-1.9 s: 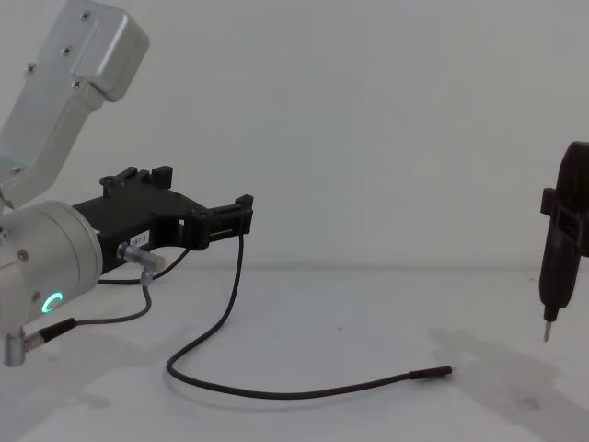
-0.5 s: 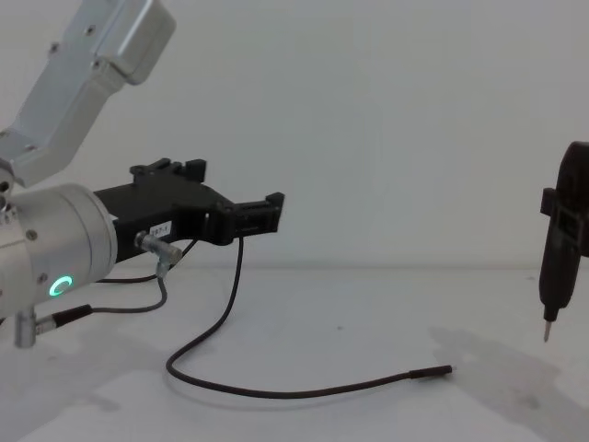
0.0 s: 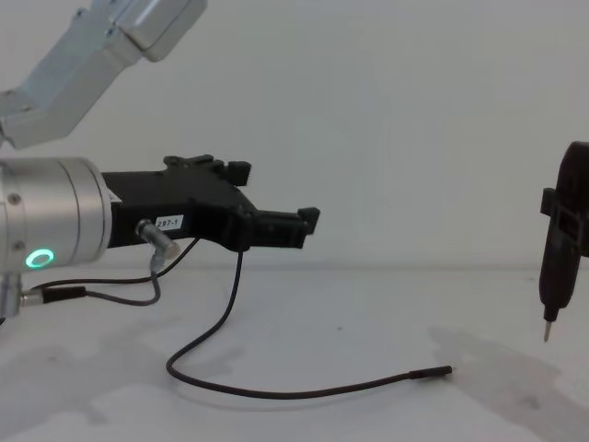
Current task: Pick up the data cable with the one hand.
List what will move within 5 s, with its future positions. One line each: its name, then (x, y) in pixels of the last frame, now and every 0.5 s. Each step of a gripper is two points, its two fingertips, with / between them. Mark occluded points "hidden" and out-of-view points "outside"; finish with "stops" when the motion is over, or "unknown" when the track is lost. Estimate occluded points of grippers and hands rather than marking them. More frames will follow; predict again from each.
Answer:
black data cable: (221, 323) (221, 323) (221, 323) (221, 323) (221, 323) (221, 323) (221, 323) (220, 323) (217, 320) (215, 314) (214, 307)
black voltage tester pen: (567, 232) (567, 232) (567, 232) (567, 232) (567, 232) (567, 232) (567, 232) (567, 232) (567, 232) (566, 225) (565, 214)
left gripper: (314, 218)/(244, 172) (326, 270)/(273, 209) (336, 310)/(289, 247) (340, 337)/(293, 273) (343, 364)/(298, 298) (347, 390)/(302, 324) (348, 395)/(302, 328) (348, 396)/(304, 332) (342, 388)/(310, 342) (339, 374)/(315, 340) (337, 356)/(321, 332)
right gripper: (563, 208)/(547, 201) (563, 208)/(547, 201) (563, 208)/(547, 201) (563, 208)/(547, 201) (563, 208)/(547, 201) (563, 208)/(547, 201) (563, 208)/(547, 201) (563, 208)/(547, 201) (563, 208)/(547, 201) (563, 201)/(546, 194) (562, 190)/(545, 183)

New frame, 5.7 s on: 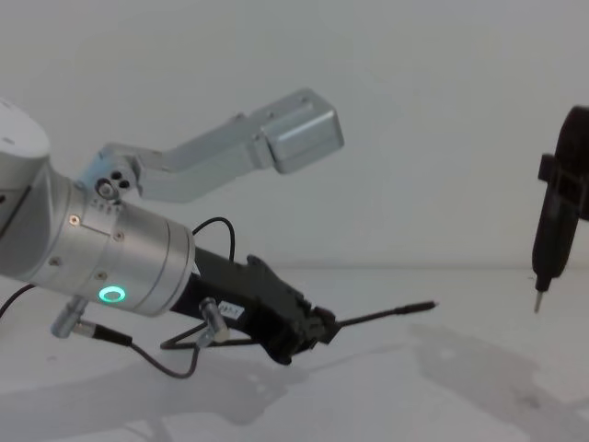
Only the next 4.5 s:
black data cable: (213, 296) (222, 292) (231, 288) (235, 286) stops
black voltage tester pen: (563, 199) (560, 171) (556, 144) (547, 138) (534, 146) stops
left gripper: (335, 331)/(329, 320) (344, 315)/(339, 304) (353, 299)/(349, 287) (358, 292)/(354, 280) stops
right gripper: (561, 175)/(544, 167) (560, 143)/(543, 136) (558, 111)/(542, 105) (548, 105)/(532, 99) (531, 115)/(516, 110) (523, 114)/(509, 110) stops

